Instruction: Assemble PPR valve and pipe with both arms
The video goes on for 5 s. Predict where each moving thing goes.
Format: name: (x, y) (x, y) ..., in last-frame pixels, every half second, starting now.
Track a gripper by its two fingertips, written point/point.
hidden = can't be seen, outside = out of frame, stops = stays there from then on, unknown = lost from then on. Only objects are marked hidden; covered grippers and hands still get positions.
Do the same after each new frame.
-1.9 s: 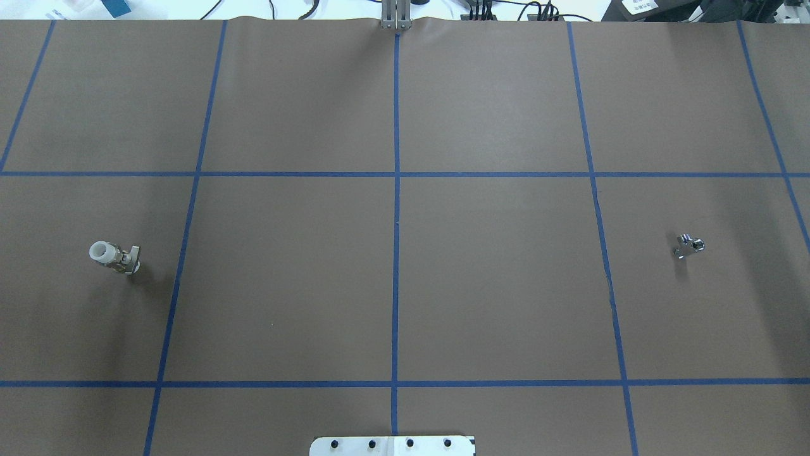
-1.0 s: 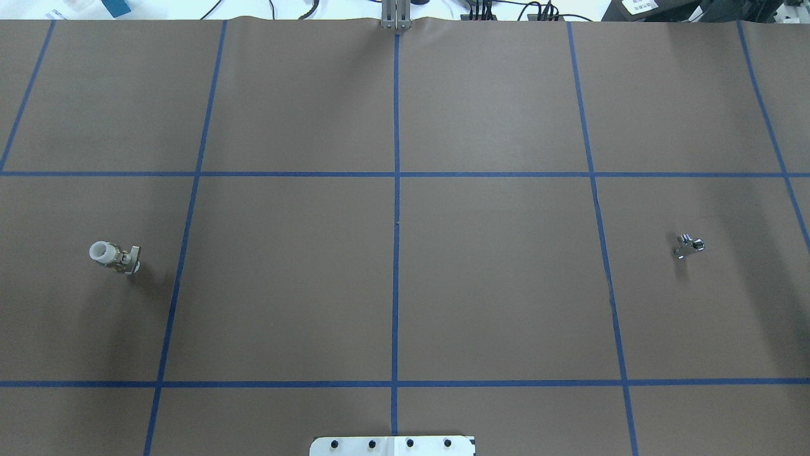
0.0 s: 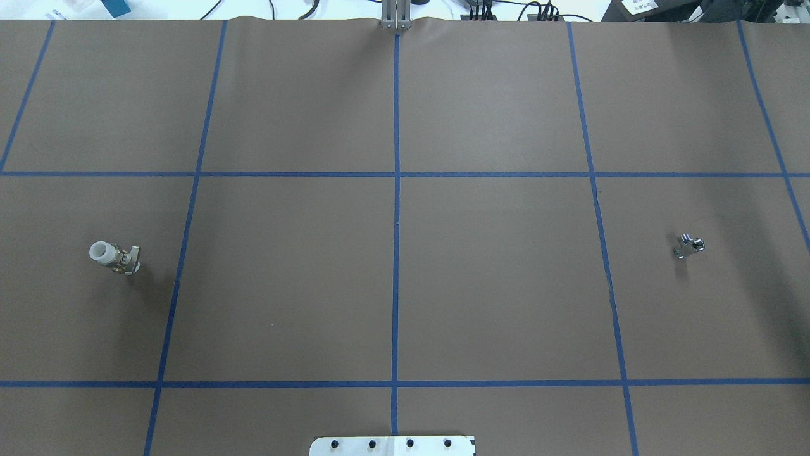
white PPR valve: (116, 257) (116, 257) (116, 257) (116, 257) (116, 257) (116, 257) (116, 257) (117, 257) (124, 254) (150, 239) (235, 213)
robot's left gripper: outside outside/(20, 137) (67, 191)/(110, 200) (75, 225)/(120, 235) (82, 234)/(127, 245) (93, 239)/(124, 247) (96, 243)/(124, 250) (98, 244)/(123, 251) (103, 245)/(120, 250) (133, 226)/(150, 230) (226, 199)/(245, 202)

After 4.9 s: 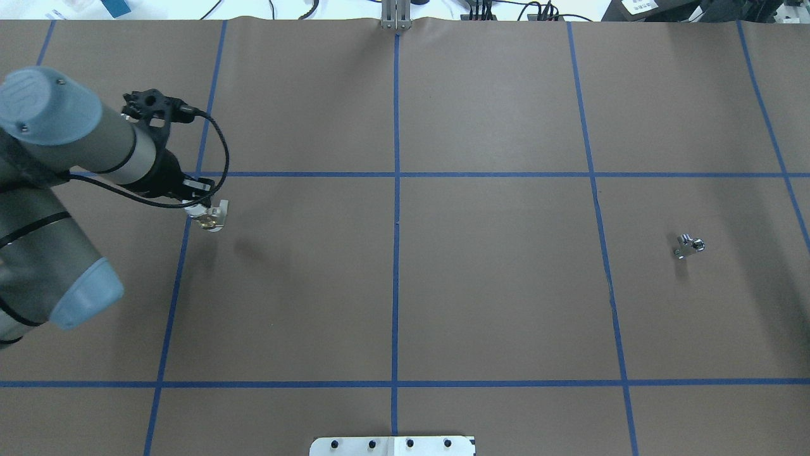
white PPR valve: (205, 212) (323, 217) (381, 220) (398, 223) stops
robot's left gripper: (195, 199)/(213, 203) (315, 205)/(334, 206) (373, 208)/(392, 208) (388, 209)/(407, 210) (382, 209)/(411, 209) (363, 202)/(413, 204) (235, 195)/(286, 211) (7, 131)/(57, 161) outside outside outside
robot's right gripper: outside outside outside outside outside outside (808, 155)/outside (747, 176)/(791, 170) (704, 219)/(749, 208) (667, 252)/(708, 241) (670, 257)/(700, 248)

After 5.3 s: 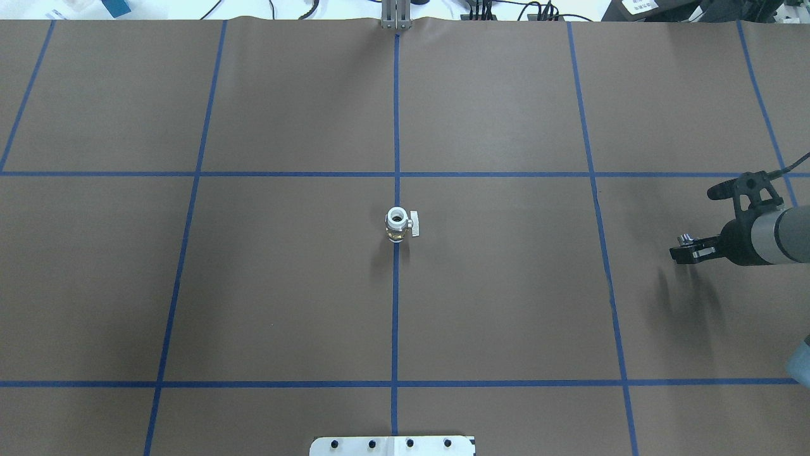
chrome pipe fitting: (688, 246) (688, 246) (688, 246) (688, 246) (688, 246) (688, 246) (686, 244) (664, 232) (614, 208) (547, 178) (470, 182)
robot's right gripper: (671, 255)/(699, 246) (682, 243)/(708, 234) (682, 241)/(708, 232) (682, 244)/(707, 236) (681, 246)/(705, 238) (681, 246)/(701, 240) (682, 245)/(695, 241) (661, 235)/(674, 231) (613, 204)/(626, 200) (545, 172)/(560, 170) (458, 174)/(475, 175)

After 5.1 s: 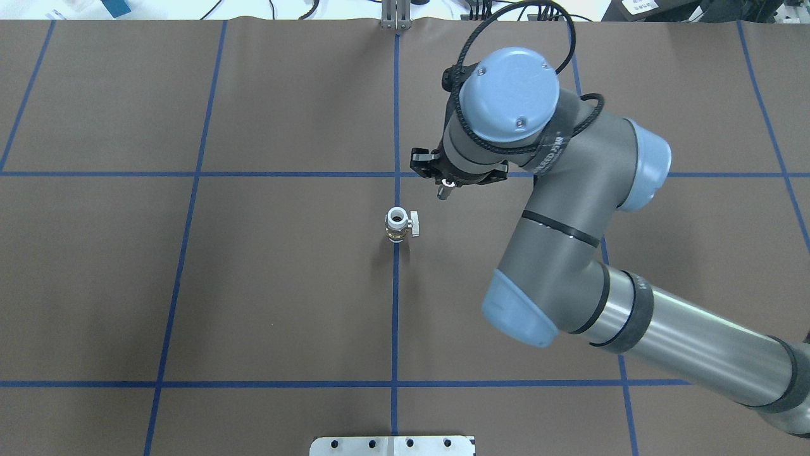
chrome pipe fitting: (447, 186) (406, 210) (396, 213) stops
robot's right gripper: (437, 180)/(454, 183) (397, 204)/(414, 206) (386, 205)/(403, 208) (385, 200)/(402, 203) (384, 198)/(401, 200) (389, 201)/(406, 203) (388, 202)/(405, 204) (387, 204)/(404, 206) (388, 205)/(405, 207) (382, 206)/(412, 209) (376, 191)/(428, 195)

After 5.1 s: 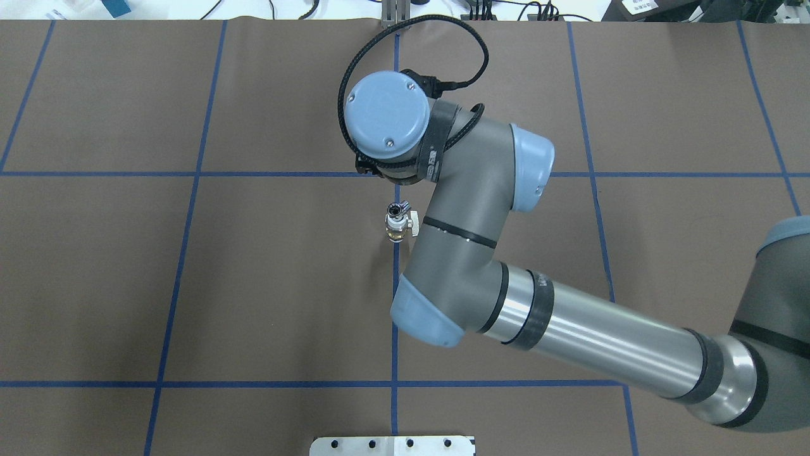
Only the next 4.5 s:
robot's right gripper: (385, 174)/(438, 177) (486, 94)/(542, 91) (645, 66)/(698, 51) (785, 108)/outside outside outside outside outside stops

